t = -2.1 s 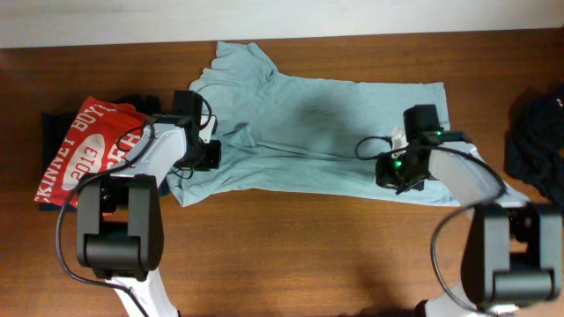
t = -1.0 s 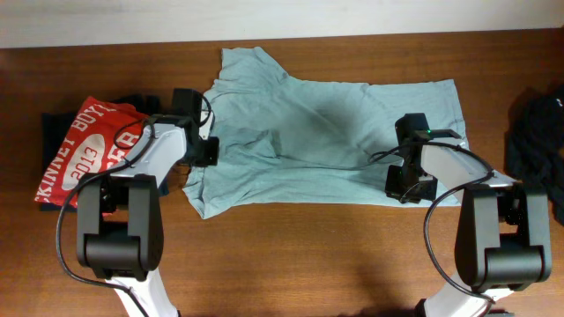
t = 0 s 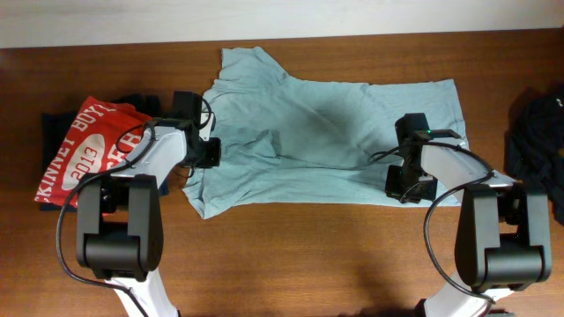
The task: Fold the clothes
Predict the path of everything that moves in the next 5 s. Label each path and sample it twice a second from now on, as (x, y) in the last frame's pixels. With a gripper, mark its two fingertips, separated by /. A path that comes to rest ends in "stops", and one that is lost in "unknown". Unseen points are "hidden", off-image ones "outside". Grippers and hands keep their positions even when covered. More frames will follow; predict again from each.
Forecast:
robot's left gripper: (207, 161)/(211, 161) (208, 160)/(208, 160) (196, 157)/(196, 157) (196, 144)/(196, 144) (181, 141)/(200, 141) (190, 126)/(208, 126) (212, 137)/(222, 138) (213, 138)/(221, 139) (216, 141)/(222, 142) (220, 131)/(220, 131) (208, 119)/(224, 121)

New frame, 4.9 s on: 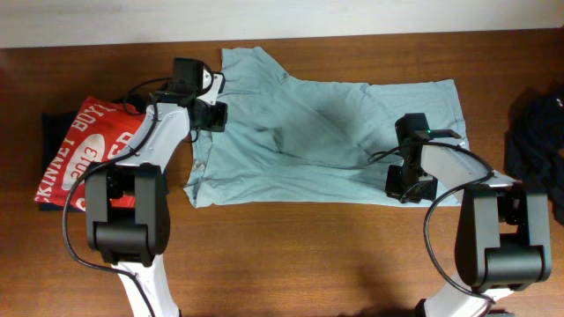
light blue t-shirt: (323, 141) (323, 141) (323, 141) (323, 141) (323, 141) (323, 141) (323, 145) (326, 155) stops
robot's left gripper: (212, 118)/(222, 119) (200, 131)/(220, 133) (198, 138)/(216, 139) (221, 158)/(236, 160) (219, 179)/(234, 180) (223, 185)/(223, 185) (220, 193)/(220, 193) (215, 206)/(215, 206) (201, 194)/(218, 191) (202, 91)/(232, 95) (217, 61)/(244, 66)
robot's right gripper: (405, 200)/(406, 200) (405, 198)/(408, 198) (401, 168)/(420, 173) (440, 184)/(452, 192) (440, 197)/(440, 197) (435, 201)/(435, 201) (445, 213)/(446, 213) (467, 237)/(467, 237) (473, 210)/(473, 210) (433, 147)/(433, 147) (424, 147)/(426, 148)

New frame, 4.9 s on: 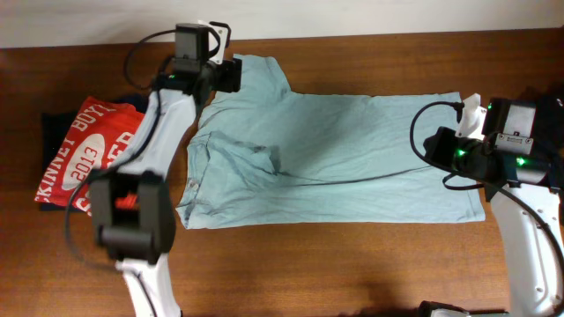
robot's left gripper: (210, 64)/(239, 68) (225, 59)/(248, 64) (227, 61)/(249, 66) (238, 69)/(245, 71) (241, 49)/(241, 49) (237, 81)/(237, 81) (240, 101)/(243, 102) (236, 97)/(249, 98) (259, 107)/(271, 112) (249, 104)/(259, 108) (247, 94)/(259, 99)
robot's right gripper: (425, 143)/(427, 144) (426, 157)/(428, 158) (428, 163)/(429, 163) (428, 166)/(428, 167) (431, 164)/(432, 165) (424, 153)/(428, 154) (435, 139)/(437, 140) stops

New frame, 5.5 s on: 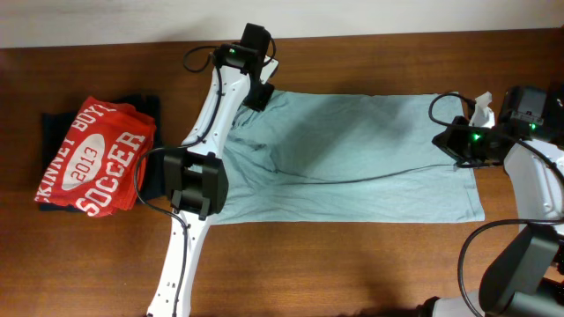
robot's left gripper: (249, 99)/(260, 104) (255, 105)/(255, 105) (249, 103)/(249, 103) (241, 102)/(241, 102) (243, 119)/(243, 119) (248, 120)/(248, 120) (216, 98)/(227, 102) (218, 87)/(245, 93) (238, 95)/(258, 100) (236, 98)/(254, 103) (249, 103)/(252, 104)

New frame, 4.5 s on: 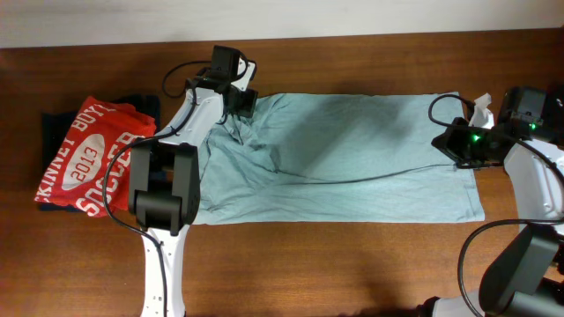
robot's left gripper: (236, 98)/(254, 103) (249, 103)/(252, 104) (249, 97)/(251, 98) (266, 95)/(268, 96) (296, 120)/(298, 121) (282, 127)/(300, 135) (264, 132)/(284, 144) (249, 132)/(266, 149) (245, 127)/(258, 144) (245, 131)/(256, 149) (248, 141)/(250, 143)

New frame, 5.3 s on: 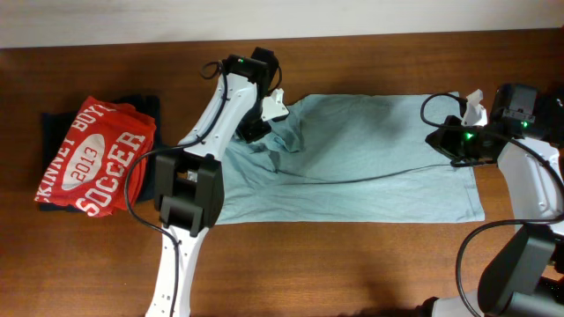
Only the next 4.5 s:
robot's left gripper: (246, 136)/(247, 138) (227, 129)/(228, 131) (222, 125)/(225, 128) (228, 121)/(237, 130) (226, 108)/(237, 115) (217, 102)/(231, 109) (221, 105)/(236, 112) (221, 109)/(236, 115) (221, 109)/(235, 115) (220, 112)/(238, 119)
robot's right gripper: (427, 139)/(429, 141) (427, 139)/(429, 141) (427, 139)/(429, 141) (429, 127)/(434, 129) (444, 86)/(451, 90) (462, 98)/(470, 103) (449, 92)/(467, 101) (447, 100)/(448, 100) (465, 98)/(465, 99) (460, 96)/(461, 96)

